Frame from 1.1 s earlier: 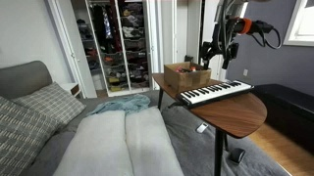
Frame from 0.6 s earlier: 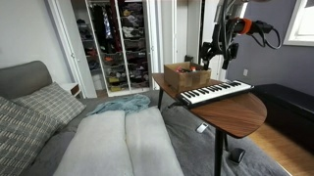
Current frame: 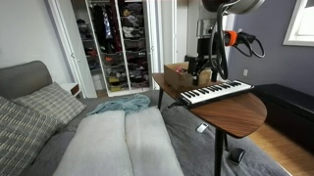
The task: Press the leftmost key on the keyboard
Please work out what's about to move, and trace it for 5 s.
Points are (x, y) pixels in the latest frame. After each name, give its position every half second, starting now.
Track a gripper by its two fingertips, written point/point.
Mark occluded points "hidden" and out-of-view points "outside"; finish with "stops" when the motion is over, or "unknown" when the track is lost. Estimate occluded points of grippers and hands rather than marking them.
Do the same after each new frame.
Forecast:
gripper: (213, 82)/(197, 85) (204, 90)/(192, 93) (194, 95)/(191, 95) (191, 96)/(191, 97) (191, 98)/(191, 98) (193, 101)/(192, 101) (192, 101)/(192, 101) (192, 97)/(192, 97) (192, 88)/(192, 88) (198, 84)/(191, 86) (204, 77)/(189, 81)

